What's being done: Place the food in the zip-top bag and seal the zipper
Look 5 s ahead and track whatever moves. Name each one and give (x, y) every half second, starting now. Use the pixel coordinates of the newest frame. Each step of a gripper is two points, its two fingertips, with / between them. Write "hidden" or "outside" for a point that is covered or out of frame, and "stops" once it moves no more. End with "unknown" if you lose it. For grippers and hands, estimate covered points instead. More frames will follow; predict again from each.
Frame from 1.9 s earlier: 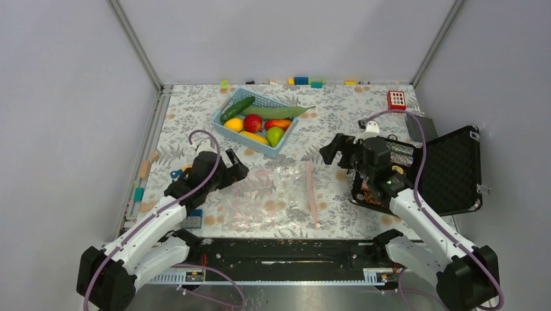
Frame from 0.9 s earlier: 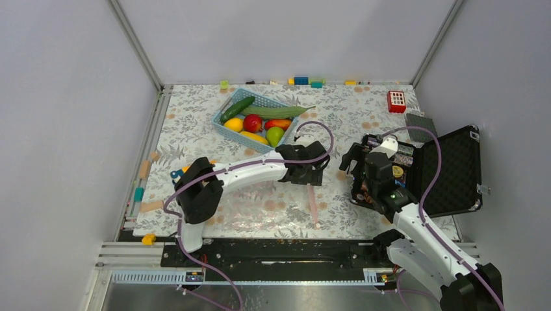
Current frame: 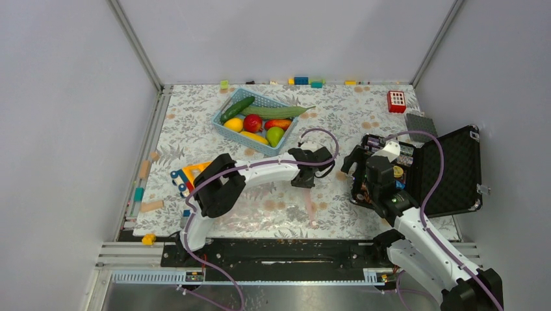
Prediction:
clear zip-top bag: (269, 197) (263, 195) (263, 186) (261, 185) (262, 175) (259, 174) (253, 179) (252, 175) (247, 167) (246, 164) (242, 151)
robot's left gripper: (299, 184)/(303, 184) (295, 175)/(295, 175) (288, 164)/(289, 164) (283, 167)/(284, 167) (265, 164)/(265, 164) (241, 159)/(249, 159) (248, 166)/(271, 166) (247, 176)/(250, 176) (233, 165)/(234, 165) (244, 159)/(245, 159) (236, 150)/(237, 150)
robot's right gripper: (346, 158)/(369, 165) (327, 160)/(348, 163) (308, 165)/(323, 161) (287, 173)/(303, 167) (297, 168)/(299, 168) (293, 168)/(293, 168) (275, 164)/(275, 164) (282, 164)/(282, 164) (285, 160)/(285, 160) (274, 168)/(289, 162) (301, 138)/(324, 137)

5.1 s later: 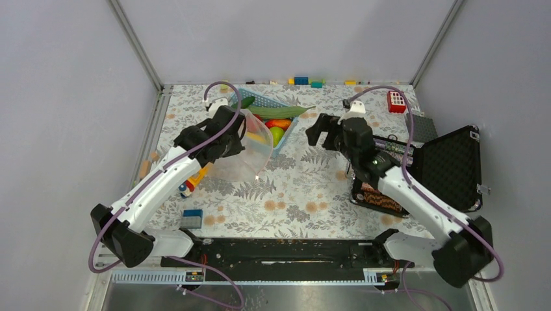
clear zip-top bag: (241, 148) (238, 143) (239, 143) (241, 145) (242, 147) (244, 149) (245, 150) (246, 152) (248, 154) (249, 157) (254, 159)
long light-green gourd: (276, 113) (276, 113) (276, 113) (279, 111) (288, 106) (299, 105) (313, 109) (317, 115) (300, 126) (282, 139) (269, 157)
dark green cucumber: (237, 108) (237, 108) (237, 108) (238, 109) (245, 112) (249, 113) stops
robot's left gripper: (236, 147)/(236, 147) (234, 141)/(235, 141) (235, 141)/(236, 141) (237, 144)/(237, 144) (239, 145)/(239, 145) (242, 147)/(242, 147) (246, 148)/(246, 148) (248, 149)/(248, 149) (253, 152)/(254, 151) (258, 152)/(258, 152) (266, 153)/(266, 153)
robot's right gripper: (307, 131)/(330, 133) (295, 104)/(313, 112) (298, 100)/(308, 107) (303, 103)/(303, 103) (312, 85)/(312, 85) (333, 74)/(333, 74) (345, 75)/(345, 75) (350, 80)/(350, 80) (327, 89)/(327, 89) (298, 105)/(298, 105) (285, 128)/(285, 128)

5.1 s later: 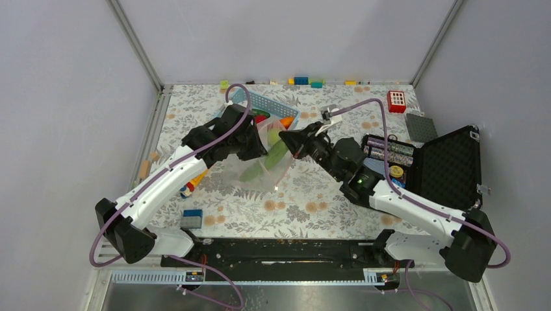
clear zip-top bag: (256, 160) (257, 164) (251, 173) (229, 180) (223, 182) (223, 182) (225, 181) (232, 180) (236, 180) stops
long light-green gourd: (267, 161) (263, 169) (263, 180) (239, 184) (232, 185) (232, 185) (233, 184) (242, 184) (245, 185) stops
round red fruit: (260, 125) (260, 125) (260, 125) (260, 125) (260, 125) (266, 128) (291, 146) (298, 154) (298, 153) (300, 150) (291, 136)
green pear: (275, 136) (275, 136) hidden (275, 136) (275, 137) (281, 143) (307, 169) (312, 176) stops
yellow lemon: hidden hidden hidden (235, 125) (236, 125) (243, 127) (270, 143) (277, 146) stops
light blue basket: (256, 121) (256, 121) (256, 121) (257, 122) (258, 123) (264, 127) (292, 146) (301, 151) stops
dark green cucumber: (249, 113) (249, 113) (249, 113) (249, 113) (249, 113) (255, 116) (288, 133) (298, 138) stops
long yellow squash: hidden hidden hidden (254, 137) (255, 138) (260, 143) (285, 163) (291, 169) stops
red-orange mango: (282, 123) (282, 123) (282, 123) (282, 123) (283, 124) (289, 130) (314, 154) (324, 162) stops
robot's left gripper: (266, 154)/(267, 153) (270, 156)/(270, 156) (260, 154)/(260, 154) (233, 153)/(234, 153) (225, 150)/(226, 149) (226, 149)/(227, 149) (230, 149)/(230, 149) (245, 150)/(246, 150) (250, 151)/(250, 151) (251, 153)/(252, 153) (254, 154)/(254, 154)
robot's right gripper: (280, 132)/(280, 132) (271, 138)/(271, 138) (257, 142)/(279, 132) (277, 141)/(301, 129) (261, 118)/(282, 111) (276, 133)/(297, 127) (304, 163)/(327, 161) (292, 143)/(314, 142) (288, 151)/(309, 151) (294, 149)/(311, 150) (281, 138)/(295, 134)

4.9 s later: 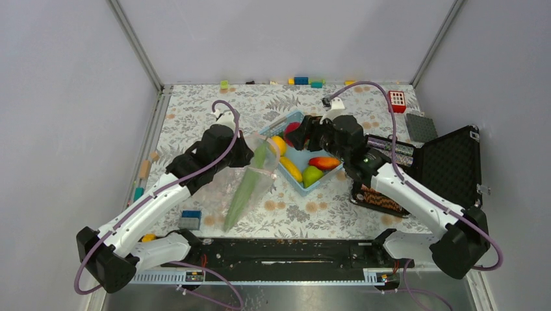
clear zip-top bag: (238, 181) (241, 180) (242, 178) (243, 175) (244, 174) (252, 162) (262, 149) (260, 160) (258, 160) (256, 161) (249, 163)
long light-green gourd: (245, 186) (249, 185) (251, 183) (251, 180) (253, 178) (263, 164) (275, 147) (264, 158) (261, 159) (255, 163) (251, 166)
round red fruit: (294, 133) (266, 153) (266, 158) (267, 162) (269, 163) (267, 159) (264, 157) (260, 177) (257, 182) (251, 187) (245, 189)
robot's left gripper: (253, 153)/(253, 153) (254, 154)/(255, 154) (254, 154)/(254, 154) (253, 153)/(254, 153) (255, 153)/(255, 153) (252, 152)/(252, 152) (235, 143)/(236, 143) (231, 157)/(232, 157) (235, 154)/(235, 154) stops
robot's right gripper: (287, 135)/(303, 133) (260, 156)/(274, 150) (257, 164)/(275, 154) (268, 151)/(289, 141) (278, 149)/(302, 145) (285, 152)/(285, 152) (289, 128)/(289, 128) (280, 138)/(283, 137) (290, 139)/(313, 129) (304, 151)/(327, 149) (303, 165)/(326, 163)

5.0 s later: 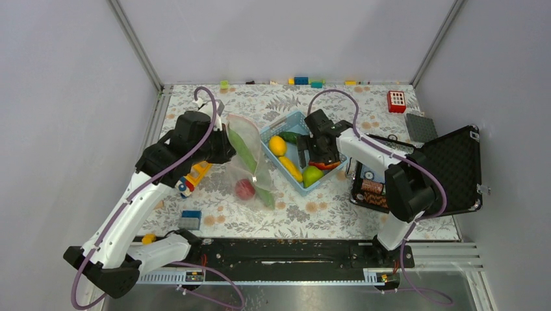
clear zip-top bag: (248, 163) (246, 162) (252, 168) (253, 170) (254, 170) (254, 171) (255, 174) (253, 173) (250, 169) stops
long light-green gourd: (251, 166) (251, 167) (256, 171) (257, 174) (257, 174) (257, 174) (257, 176) (256, 175) (252, 173) stops
green pear: (312, 176) (312, 176) (312, 175) (310, 154) (294, 132) (267, 134) (261, 161) (261, 169) stops
robot's left gripper: (234, 151)/(235, 151) (244, 144)/(244, 144) (247, 150)/(248, 150) (248, 151)/(248, 151) (249, 152)/(249, 152) (250, 152)/(250, 153) (250, 153)/(250, 153) (248, 153)/(249, 153) (243, 152)/(243, 152) stops
robot's right gripper: (303, 167)/(325, 164) (301, 176)/(322, 171) (304, 177)/(320, 173) (305, 148)/(322, 144) (287, 138)/(301, 126) (261, 141)/(271, 121) (258, 164)/(265, 135) (263, 150)/(279, 125) (284, 133)/(306, 120) (278, 136)/(298, 132) (273, 133)/(291, 135)

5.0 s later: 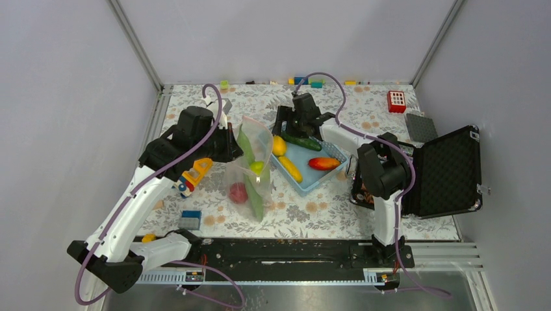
clear zip-top bag: (249, 168) (249, 168) (249, 169) (252, 172) (254, 173) (255, 174) (253, 175) (253, 175) (256, 174) (262, 174) (262, 174)
green pear: (257, 169) (257, 169) (257, 170) (259, 172) (262, 174) (263, 174) (263, 183) (263, 189) (265, 190) stops
yellow lemon: (278, 146) (280, 147) (281, 145) (289, 135) (289, 122) (265, 134) (259, 154) (262, 165) (264, 167) (269, 169) (269, 169)
robot's left gripper: (242, 152)/(242, 152) (241, 152)/(242, 152) (242, 152)/(242, 152) (246, 154)/(246, 154) (248, 154)/(248, 154) (249, 155)/(249, 155) (249, 156)/(249, 156) (249, 156)/(249, 156) (252, 159)/(253, 159) stops
robot's right gripper: (273, 132)/(292, 135) (270, 140)/(288, 144) (272, 141)/(286, 144) (282, 131)/(296, 133) (289, 106)/(304, 106) (256, 134)/(268, 126) (245, 144)/(264, 131) (256, 140)/(277, 126) (286, 140)/(308, 135) (287, 154)/(308, 152) (283, 161)/(302, 156)

